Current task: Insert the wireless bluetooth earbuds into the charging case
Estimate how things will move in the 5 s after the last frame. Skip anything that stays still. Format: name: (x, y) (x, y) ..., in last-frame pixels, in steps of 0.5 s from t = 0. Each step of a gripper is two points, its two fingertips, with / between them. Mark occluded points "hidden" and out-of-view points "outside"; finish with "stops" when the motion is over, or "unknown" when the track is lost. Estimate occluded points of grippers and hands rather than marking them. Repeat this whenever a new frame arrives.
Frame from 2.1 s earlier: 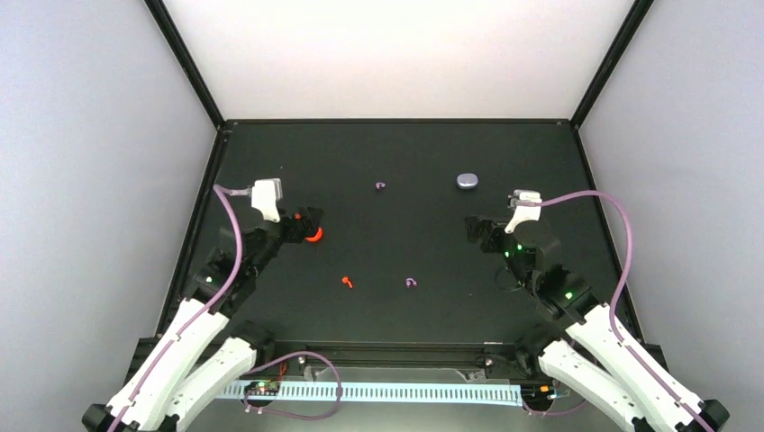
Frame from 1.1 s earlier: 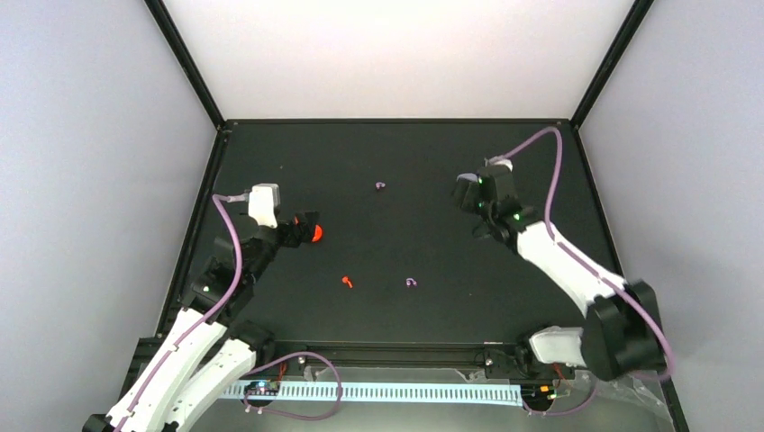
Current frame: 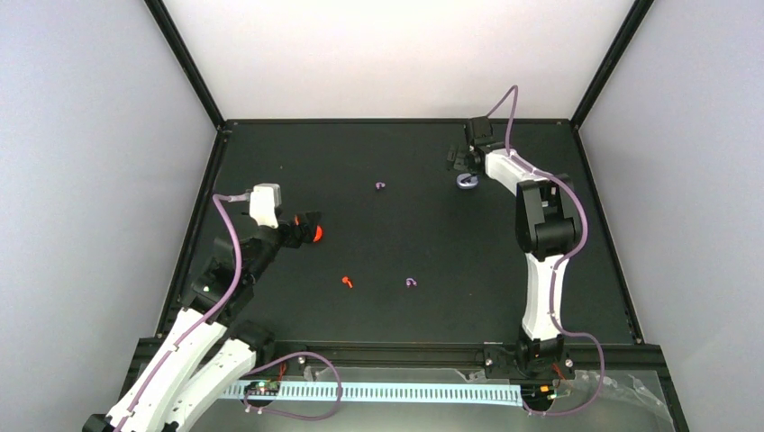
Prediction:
lavender charging case: (467, 180) (463, 180) (456, 181) (456, 180) (453, 183) (452, 185) (452, 185) (452, 185) (452, 187) hidden (418, 241)
left gripper: (321, 214)/(316, 230) (322, 214)/(317, 231) (323, 215)/(319, 231) (323, 215)/(319, 232) (323, 216)/(319, 232) (321, 215)/(316, 230) (321, 215)/(316, 230) (321, 215)/(316, 230) (321, 215)/(316, 230) (322, 216)/(317, 232) (331, 227)/(345, 242)
right gripper: (466, 181)/(448, 166) (463, 182)/(443, 171) (457, 185)/(437, 179) (454, 176)/(435, 165) (452, 182)/(433, 177) (456, 188)/(436, 187) (460, 188)/(442, 187) (460, 188)/(442, 188) (458, 190)/(442, 189) (442, 197)/(430, 189) (417, 250)/(419, 235)

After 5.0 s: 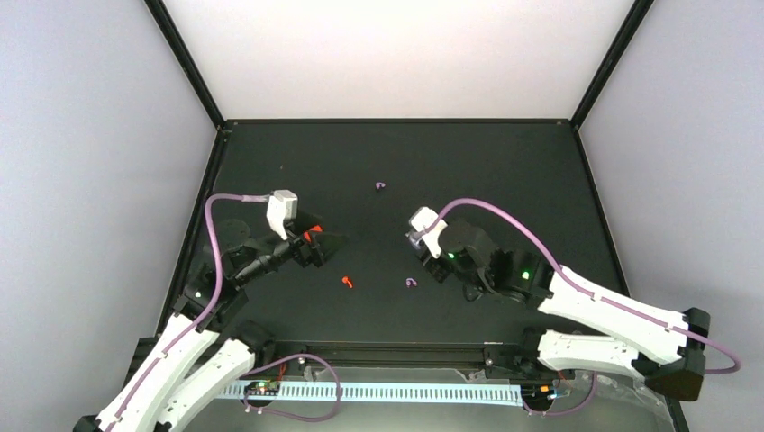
lavender charging case: (418, 240) (419, 253) (413, 254) (411, 254) (411, 254) (415, 254) (416, 254) (417, 254) (413, 251) (384, 249) (367, 261)
left gripper: (328, 226)/(343, 240) (377, 244)/(384, 267) (404, 246)/(405, 264) (412, 246)/(412, 263) (413, 246)/(413, 262) (414, 247)/(414, 261) (415, 248)/(415, 261) (417, 248)/(417, 261) (413, 247)/(417, 262) (383, 246)/(390, 260) (366, 257)/(375, 272)
right gripper: (417, 249)/(419, 234) (416, 263)/(421, 246) (412, 264)/(415, 247) (409, 264)/(413, 247) (409, 264)/(413, 247) (412, 264)/(417, 247) (413, 264)/(418, 247) (414, 265)/(419, 246) (409, 269)/(420, 239) (405, 251)/(434, 211) (386, 261)/(410, 219)

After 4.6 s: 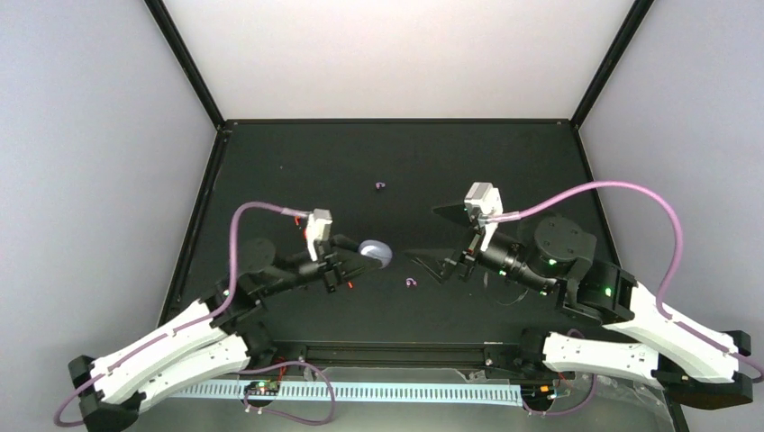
lavender charging case: (375, 253) (365, 264) (355, 274) (350, 278) (352, 276) (353, 275) (340, 279) (331, 283) stops
left gripper: (374, 249)/(382, 264) (364, 259)/(373, 274) (354, 269)/(364, 284) (350, 273)/(359, 288) (350, 273)/(359, 288) (350, 274)/(358, 290) (339, 278)/(347, 295) (331, 282)/(339, 298) stops
right gripper: (402, 252)/(431, 209) (382, 263)/(405, 221) (362, 274)/(379, 234) (352, 280)/(366, 241) (355, 273)/(372, 236) (365, 264)/(387, 228) (391, 261)/(409, 238) (411, 268)/(419, 258) (411, 284)/(414, 272) stops

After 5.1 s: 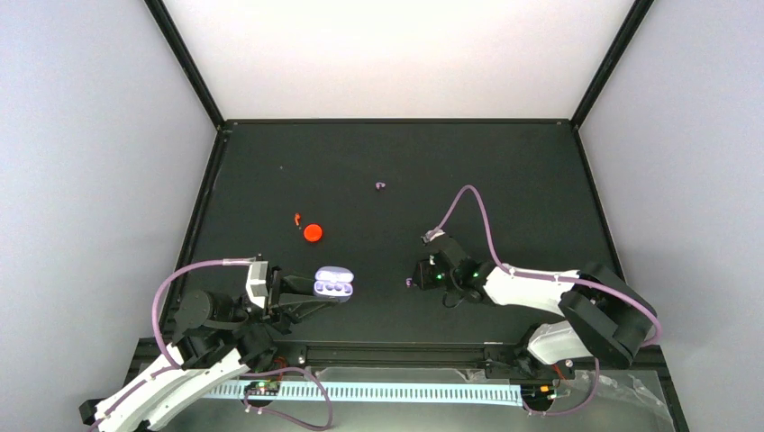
lavender charging case: (333, 284) (334, 284) (334, 284) (333, 284) (334, 285) (334, 285) (334, 285) (335, 285) (339, 280) (350, 266) (388, 234)
purple earbud: (411, 282) (411, 282) (411, 282) (411, 282) (411, 282) (411, 282) hidden hidden hidden (436, 224) (460, 203)
left gripper: (333, 283)/(341, 298) (334, 283)/(342, 298) (334, 283)/(343, 298) (333, 283)/(342, 299) (334, 284)/(343, 300) (334, 284)/(343, 300) (334, 284)/(343, 300) (335, 284)/(343, 300) (339, 279)/(348, 294) (350, 267)/(358, 282) (386, 235)/(396, 249)
right gripper: (413, 285)/(414, 273) (415, 284)/(414, 273) (418, 283)/(413, 273) (417, 283)/(411, 275) (415, 284)/(407, 278) (415, 285)/(407, 280) (414, 286)/(408, 283) (417, 286)/(412, 283) (424, 266)/(421, 261) (437, 229)/(437, 222) (463, 205)/(463, 198)

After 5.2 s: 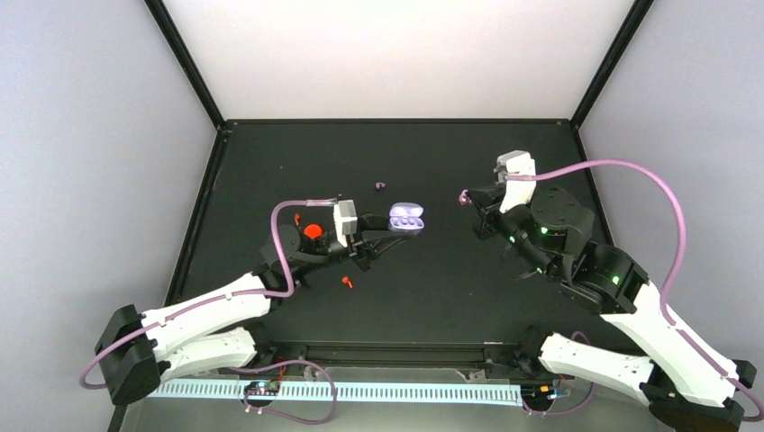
lavender charging case: (406, 218) (395, 214) (384, 209) (385, 205) (385, 205) (381, 205) stops
purple earbud: (464, 197) (436, 188) (408, 179) (393, 193) (393, 186) (382, 193) (377, 200) (373, 203) stops
left gripper: (405, 220)/(414, 233) (393, 216)/(403, 228) (382, 212)/(392, 224) (383, 209)/(392, 221) (383, 209)/(392, 221) (379, 209)/(389, 221) stops
right gripper: (468, 197)/(467, 191) (440, 187)/(439, 181) (412, 176)/(412, 170) (396, 190)/(397, 185) (397, 184)/(398, 179) (386, 191)/(388, 186) (380, 199)/(383, 193) (377, 203)/(379, 196) (375, 206)/(377, 198) stops

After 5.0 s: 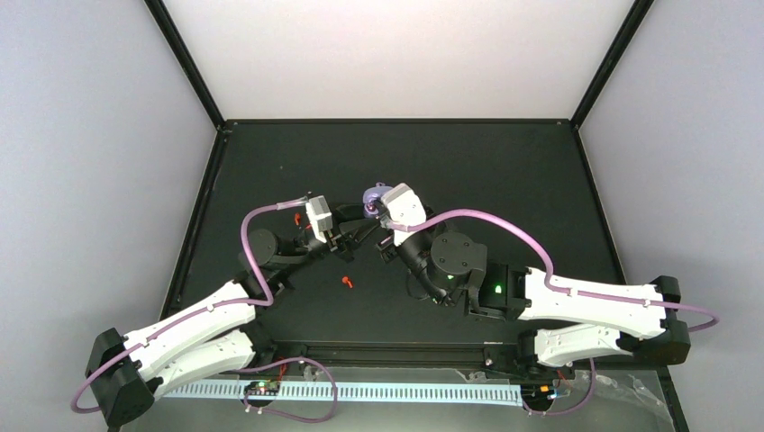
lavender charging case: (378, 202) (379, 200) (380, 199) (381, 201) (381, 202) (379, 203) (379, 203) (378, 206) (373, 208) (365, 228) (361, 243)
purple earbud: (372, 208) (372, 205) (372, 203) (373, 204) (374, 205) (372, 206) (371, 207) (369, 209) (364, 211) (356, 231) (352, 246)
left gripper: (377, 205)/(387, 217) (377, 203)/(387, 215) (377, 203)/(387, 215) (378, 205)/(388, 217) (378, 205)/(388, 217) (377, 206)/(386, 218) (376, 207)/(386, 219) (376, 209)/(385, 222) (371, 211)/(381, 224) (364, 229)/(374, 243) (360, 244)/(369, 258)
right gripper: (375, 209)/(378, 200) (375, 208)/(380, 200) (375, 207)/(381, 200) (374, 206)/(382, 199) (373, 207)/(384, 199) (372, 208)/(387, 198) (372, 208)/(389, 196) (378, 209)/(397, 196) (395, 207)/(415, 192) (387, 241)/(399, 221) (370, 259)/(375, 242)

